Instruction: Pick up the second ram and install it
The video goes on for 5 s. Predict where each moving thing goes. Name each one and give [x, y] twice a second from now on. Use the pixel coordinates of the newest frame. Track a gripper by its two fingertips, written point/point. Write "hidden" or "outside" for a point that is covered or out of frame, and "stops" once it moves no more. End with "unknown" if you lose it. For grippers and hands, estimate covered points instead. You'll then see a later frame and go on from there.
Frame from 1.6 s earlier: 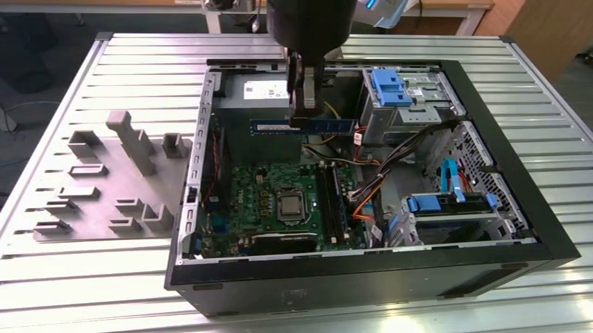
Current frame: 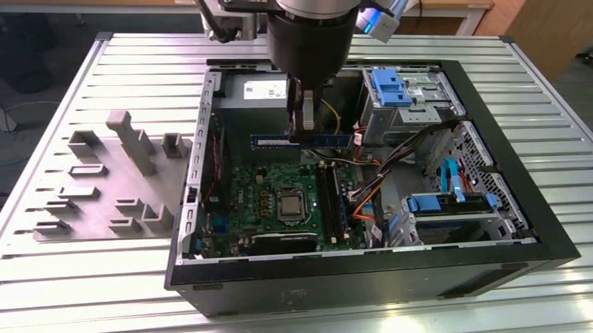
blue RAM stick: [302, 142] [302, 145] [302, 148] [302, 151] [302, 153] stops
black two-finger gripper: [304, 142]/[304, 137] [304, 145]/[304, 140] [304, 148]/[304, 144] [304, 151]/[304, 147] [304, 154]/[304, 149] stops

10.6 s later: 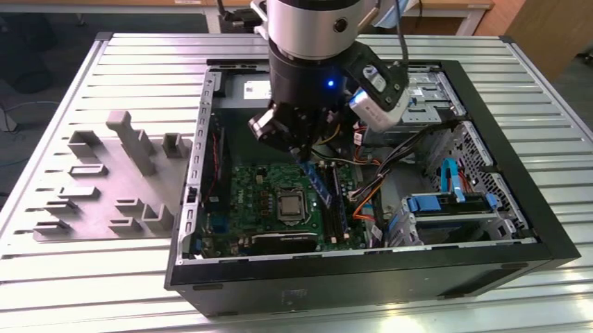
blue RAM stick: [304, 160] [304, 160] [304, 161] [304, 161] [304, 161] [304, 161] [305, 162] [308, 162] [315, 163] [318, 166] [320, 169]
black two-finger gripper: [300, 156]/[306, 154] [300, 156]/[306, 155] [300, 156]/[307, 155] [300, 156]/[307, 155] [300, 156]/[307, 156] [300, 156]/[307, 156] [301, 157]/[308, 157] [305, 158]/[311, 158] [312, 158]/[319, 158] [315, 161]/[321, 161] [316, 165]/[322, 165]

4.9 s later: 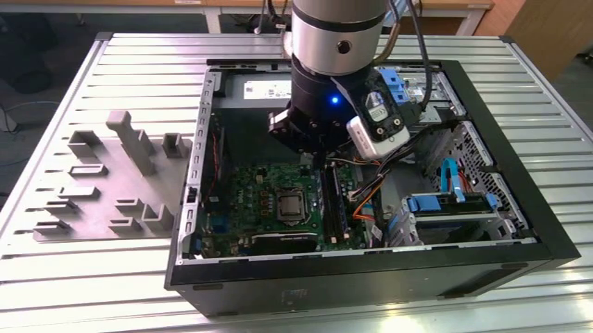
blue RAM stick: [320, 168] [319, 172] [320, 175] [322, 176] [324, 177] [325, 177] [326, 177] [326, 179] [328, 179] stops
black two-finger gripper: [316, 164]/[322, 164] [316, 168]/[322, 168] [317, 171]/[323, 171] [319, 171]/[326, 171] [322, 172]/[328, 172] [322, 172]/[329, 172] [323, 173]/[329, 173] [323, 174]/[330, 174] [325, 175]/[331, 175] stops

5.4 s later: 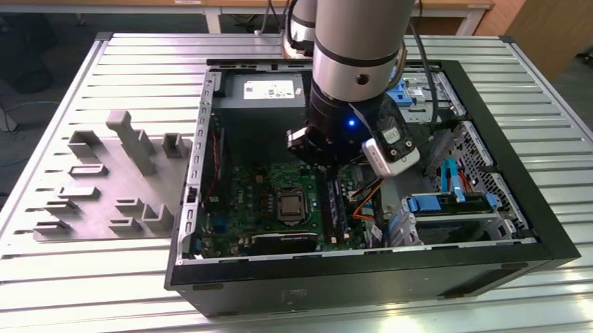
blue RAM stick: [332, 182] [333, 185] [333, 188] [332, 191] [332, 194] stops
black two-finger gripper: [329, 178]/[335, 178] [330, 180]/[336, 180] [329, 184]/[336, 184] [329, 187]/[335, 187] [328, 189]/[335, 189] stops

